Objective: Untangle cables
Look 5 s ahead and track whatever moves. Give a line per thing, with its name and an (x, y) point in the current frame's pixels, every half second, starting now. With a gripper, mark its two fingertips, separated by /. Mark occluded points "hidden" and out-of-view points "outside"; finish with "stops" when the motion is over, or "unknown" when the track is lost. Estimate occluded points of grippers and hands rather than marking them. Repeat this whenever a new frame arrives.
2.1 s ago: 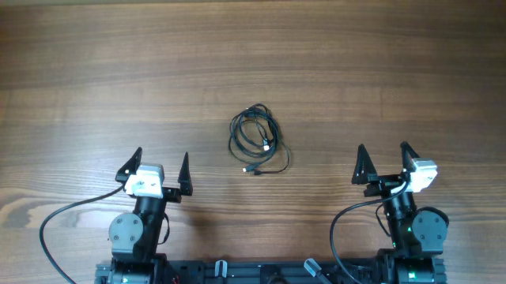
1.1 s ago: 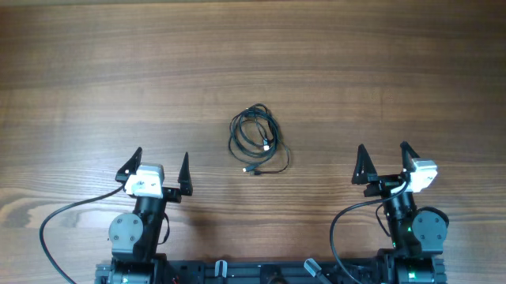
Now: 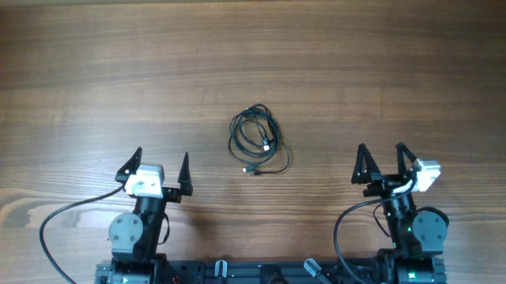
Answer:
black cable with large USB plug: (255, 137) (255, 137) (255, 137) (255, 137) (255, 137) (255, 137) (251, 127) (244, 115) (244, 123) (244, 126) (214, 116)
thin black cable: (259, 140) (259, 140) (259, 140) (259, 140) (259, 140) (259, 140) (257, 127) (251, 116) (247, 128) (249, 133) (238, 124)
long black cable with silver plug: (255, 133) (255, 133) (255, 133) (255, 133) (255, 133) (256, 133) (251, 125) (246, 117) (253, 123) (255, 125) (264, 122)
robot's left gripper: (142, 148)/(185, 153) (134, 148)/(178, 149) (122, 142)/(168, 139) (154, 105)/(195, 103) (208, 126)/(225, 116) (238, 131)/(248, 124) (250, 111)/(250, 111) (240, 97)/(240, 97) (240, 97)/(240, 97) (239, 96)/(239, 96) (174, 92)/(174, 92)
robot's right gripper: (362, 145)/(398, 144) (352, 149)/(387, 143) (348, 133)/(385, 126) (350, 110)/(388, 109) (340, 109)/(369, 114) (339, 108)/(366, 116) (335, 105)/(358, 109) (293, 111)/(309, 106) (248, 117)/(263, 114) (254, 108)/(256, 109) (312, 117)/(312, 118)

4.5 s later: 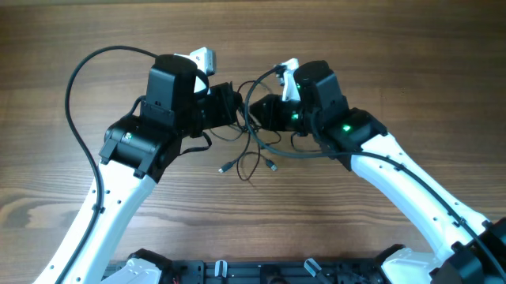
black cable with large USB plug: (244, 126) (214, 116) (189, 116) (182, 115) (185, 109) (190, 99) (193, 89) (185, 82) (178, 82) (171, 84) (162, 84)
thin black cable: (249, 133) (238, 124) (223, 127) (211, 134) (203, 137) (196, 148) (196, 155) (199, 158) (196, 159) (203, 156) (237, 147)
long black cable with silver plug: (255, 125) (264, 122) (275, 123) (286, 126) (294, 130) (283, 139) (280, 141) (281, 143) (275, 144) (276, 146) (300, 155)
robot's left gripper: (239, 96)/(239, 96) (174, 92)/(174, 92) (126, 101)/(126, 101) (118, 92)/(118, 92) (125, 74)/(125, 74) (179, 69)/(179, 69) (157, 25)/(157, 25) (148, 19)/(148, 19) (144, 22)/(144, 22) (143, 23)/(143, 23) (111, 21)/(111, 21)
robot's right gripper: (254, 108)/(256, 109) (312, 117)/(312, 118) (347, 124)/(347, 124) (410, 124)/(410, 124) (432, 121)/(432, 121) (351, 103)/(376, 111) (286, 95)/(307, 91) (222, 110)/(236, 103) (198, 127)/(211, 123) (196, 127)/(201, 126) (259, 97)/(259, 97)

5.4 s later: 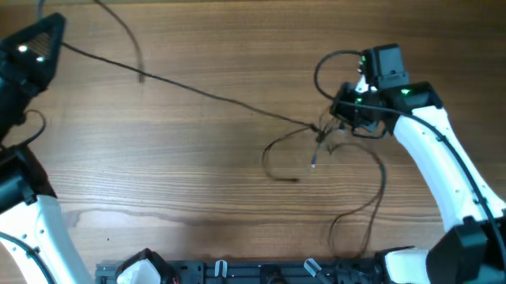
black cable with large USB plug: (154, 73) (124, 87) (111, 99) (147, 113) (77, 104) (53, 107) (55, 114) (56, 117) (53, 114) stops
thin black cable: (302, 147) (315, 136) (318, 133) (316, 134) (316, 134) (316, 134) (315, 134) (313, 136) (310, 141) (309, 146) (311, 148)
long black cable with silver plug: (354, 185) (361, 181) (362, 180) (361, 180) (361, 180) (360, 180) (359, 180) (357, 178) (352, 175) stops
robot's left gripper: (61, 17)/(61, 17) outside (74, 28)/(74, 28) (141, 63)/(141, 63) outside outside outside (47, 82)/(63, 63) (182, 75)/(203, 72) (263, 78)/(283, 82) (320, 103)/(336, 112)
robot's right gripper: (336, 110)/(336, 110) (375, 114)/(375, 115) (354, 110)/(354, 110) (353, 113)/(353, 113) (353, 114)/(353, 114) (353, 115)/(353, 115) (353, 116)/(353, 116) (336, 108)/(336, 108) (322, 101)/(333, 107) (368, 93)/(392, 118) (386, 101)/(412, 127)

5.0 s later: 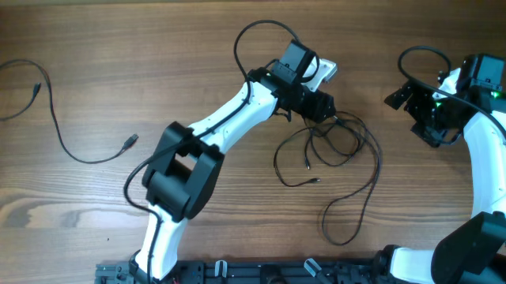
thin black cable: (311, 148) (312, 147) (307, 132) (268, 74) (175, 72) (77, 88) (63, 112) (58, 117) stops
long black cable with silver plug: (353, 172) (353, 171) (349, 165) (318, 153) (295, 150) (291, 150) (291, 150) (291, 150) (289, 147) (285, 144) (237, 122)
robot's left gripper: (320, 103)/(336, 112) (326, 113)/(338, 123) (327, 85)/(327, 85) (262, 5)/(262, 5) outside outside outside/(27, 9) (135, 70)/(162, 57) (223, 114)/(245, 114) (238, 141)/(248, 140) (216, 114)/(216, 114)
robot's right gripper: (386, 101)/(412, 127) (386, 100)/(413, 126) (386, 100)/(413, 126) (375, 97)/(400, 116) (344, 96)/(369, 109) (327, 99)/(353, 111) (328, 102)/(354, 114) (329, 102)/(356, 114) (329, 103)/(356, 116) stops

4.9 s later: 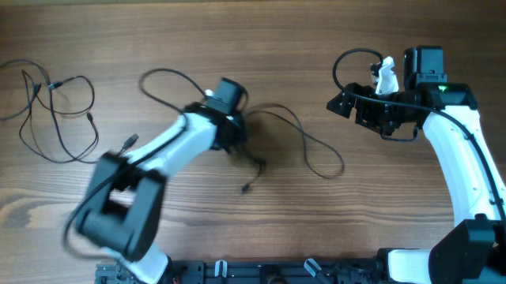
long black cable with silver plug: (283, 142) (104, 57) (112, 40) (72, 73) (79, 88) (86, 104) (89, 110) stops
robot's left gripper: (234, 136)/(234, 136) (59, 59)/(59, 59) outside (38, 36)/(65, 4) (48, 51)/(85, 18) (107, 76)/(154, 65) stops
robot's right gripper: (329, 106)/(356, 119) (330, 106)/(357, 119) (330, 104)/(357, 117) (331, 105)/(359, 118) (332, 105)/(363, 110) (385, 138)/(438, 131) (393, 133)/(442, 135) (365, 146)/(409, 137) (352, 153)/(395, 137) (364, 144)/(399, 145) (367, 143)/(400, 146)

